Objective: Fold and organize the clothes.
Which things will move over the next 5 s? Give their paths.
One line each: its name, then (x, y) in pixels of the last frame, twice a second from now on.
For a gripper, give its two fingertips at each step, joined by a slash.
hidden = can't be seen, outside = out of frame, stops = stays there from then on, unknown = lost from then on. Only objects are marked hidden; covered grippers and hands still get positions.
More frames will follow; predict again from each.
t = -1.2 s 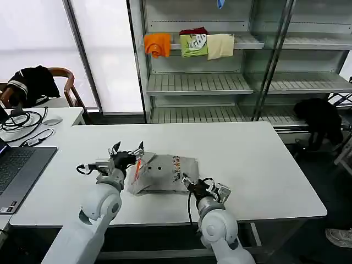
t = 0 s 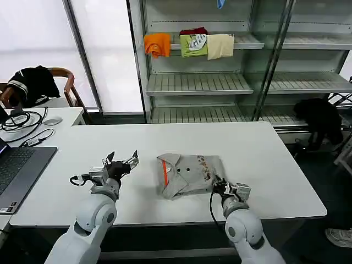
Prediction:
robot's left gripper: (116, 150)/(136, 149) (118, 155)/(137, 154) (121, 160)/(140, 158) (123, 162)/(142, 160) (122, 162)/(141, 161) (120, 163)/(139, 161) (114, 165)/(133, 163) (114, 167)/(133, 164) (113, 168)/(132, 165) (112, 168)/(132, 166) (111, 170)/(130, 168)
robot's right gripper: (208, 172)/(226, 174) (213, 165)/(233, 165) (204, 169)/(224, 169) (202, 179)/(221, 180) (204, 181)/(223, 182) (191, 166)/(210, 164) (174, 165)/(192, 159) (175, 169)/(193, 163) (175, 171)/(193, 166) (178, 166)/(196, 163) (178, 151)/(196, 149)

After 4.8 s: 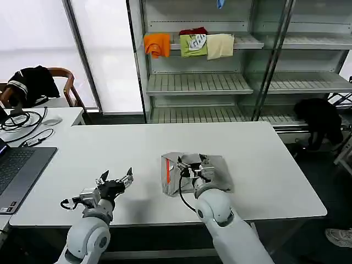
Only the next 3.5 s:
robot's left gripper: (112, 169)/(131, 167) (110, 171)/(130, 168) (111, 171)/(131, 168) (109, 169)/(129, 166) (98, 165)/(119, 161) (86, 160)/(108, 156) (89, 159)/(111, 155) (88, 157)/(109, 153)
robot's right gripper: (179, 155)/(197, 152) (180, 151)/(197, 150) (180, 157)/(197, 156) (182, 152)/(199, 151) (202, 141)/(221, 140) (236, 147)/(257, 147) (244, 150)/(265, 150) (245, 149)/(267, 149)

